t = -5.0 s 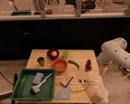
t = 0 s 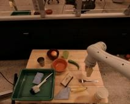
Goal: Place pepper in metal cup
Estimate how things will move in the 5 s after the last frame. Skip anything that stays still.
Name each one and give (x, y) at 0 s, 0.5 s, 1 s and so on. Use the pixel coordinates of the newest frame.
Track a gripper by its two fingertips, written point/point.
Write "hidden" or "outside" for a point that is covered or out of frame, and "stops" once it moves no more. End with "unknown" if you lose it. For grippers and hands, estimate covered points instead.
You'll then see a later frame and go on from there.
robot's right gripper: (88, 77)/(85, 64) (87, 76)/(84, 64) (86, 76)/(84, 64) (85, 76)/(83, 64) (85, 76)/(82, 64) (84, 76)/(82, 65) (82, 73)/(80, 61) (79, 71)/(79, 60) (76, 70)/(76, 59) (75, 69)/(76, 59) (74, 69)/(76, 59)

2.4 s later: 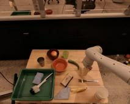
robot's right gripper: (84, 76)/(82, 64) (83, 74)/(81, 62) (79, 72)/(79, 60) (77, 70)/(77, 59) (75, 69)/(76, 59) (74, 69)/(76, 59) (74, 69)/(76, 59) (75, 70)/(77, 60) (76, 70)/(78, 60) (77, 69)/(79, 62) (78, 68)/(79, 63)

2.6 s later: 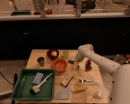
green pepper: (74, 64) (74, 64) (74, 63) (74, 63) (74, 63) (73, 63) (73, 63) (73, 62) stops
robot's right gripper: (74, 69)/(76, 59) (75, 70)/(77, 60) (75, 70)/(77, 60) (76, 70)/(78, 60) (77, 69)/(79, 62) (78, 68)/(79, 62) (78, 67)/(79, 64) (79, 65)/(79, 64) (79, 65)/(79, 64) (78, 64)/(78, 64) (76, 63)/(76, 62)

